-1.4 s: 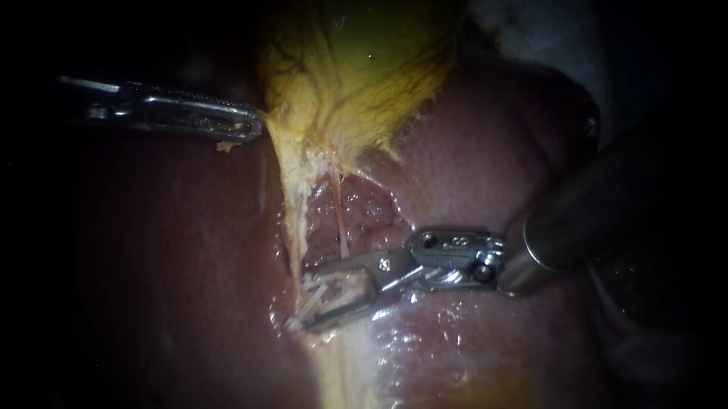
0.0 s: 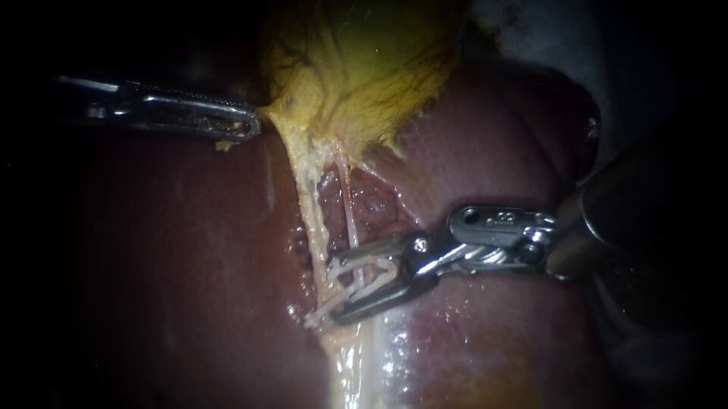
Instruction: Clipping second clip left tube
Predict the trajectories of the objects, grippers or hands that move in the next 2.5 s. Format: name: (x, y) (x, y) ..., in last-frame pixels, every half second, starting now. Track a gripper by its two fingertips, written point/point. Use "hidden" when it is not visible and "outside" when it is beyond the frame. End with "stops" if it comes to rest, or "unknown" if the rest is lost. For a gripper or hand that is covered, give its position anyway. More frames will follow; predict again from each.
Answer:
white surgical clip: (363, 279) (371, 272) (350, 274) (332, 283) (325, 290) (325, 294)
right gripper: (330, 262)/(336, 319) (338, 254)/(342, 309) (320, 259)/(321, 306) (295, 271)/(303, 320) (286, 281)/(296, 331) (287, 286)/(296, 335)

